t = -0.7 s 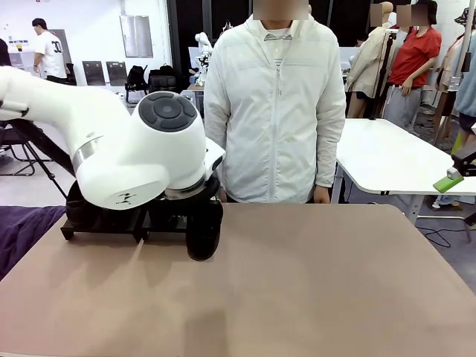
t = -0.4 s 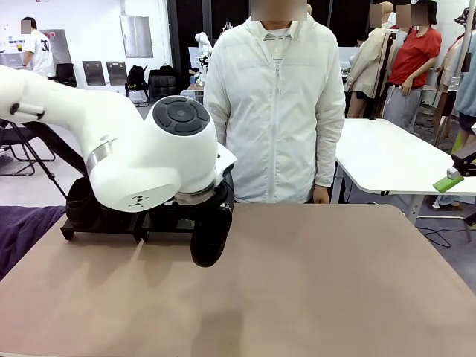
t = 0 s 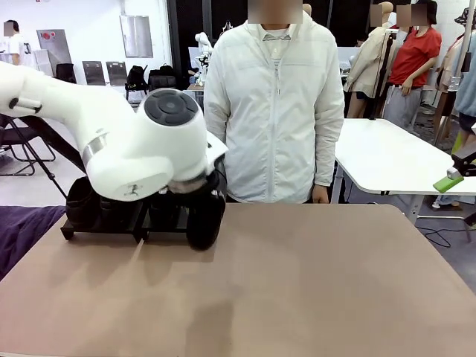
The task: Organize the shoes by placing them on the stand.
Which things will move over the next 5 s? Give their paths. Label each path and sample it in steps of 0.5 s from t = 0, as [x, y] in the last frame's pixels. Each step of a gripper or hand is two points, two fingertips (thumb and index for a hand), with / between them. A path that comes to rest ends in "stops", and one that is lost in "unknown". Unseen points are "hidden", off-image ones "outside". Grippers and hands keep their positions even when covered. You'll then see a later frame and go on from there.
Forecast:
black leather shoe: [208, 204] [194, 179] [196, 181] [198, 183] [198, 196] stops
human hand on the left: [225, 202]/[221, 208] [225, 202]/[220, 208] [225, 202]/[220, 208] [223, 202]/[220, 209] [223, 202]/[219, 209] [223, 202]/[218, 210] [224, 202]/[219, 210] [227, 203]/[222, 210] [233, 203]/[227, 210] [235, 202]/[228, 208] [237, 202]/[230, 207]
human hand on the right: [315, 202]/[321, 208] [315, 202]/[321, 208] [316, 202]/[322, 208] [315, 203]/[321, 209] [314, 205]/[320, 211] [313, 205]/[319, 211] [315, 205]/[321, 211] [318, 206]/[324, 213] [324, 207]/[329, 213] [326, 208]/[331, 215] [327, 210]/[332, 216]
robot's left gripper: [192, 208]/[190, 207] [177, 179]/[176, 179] [184, 190]/[183, 190] [184, 190]/[183, 190] [192, 186]/[180, 187] [204, 183]/[178, 184] [215, 199]/[181, 194] [152, 232]/[126, 236] [97, 197]/[74, 211] [112, 206]/[88, 218] [111, 206]/[87, 217]

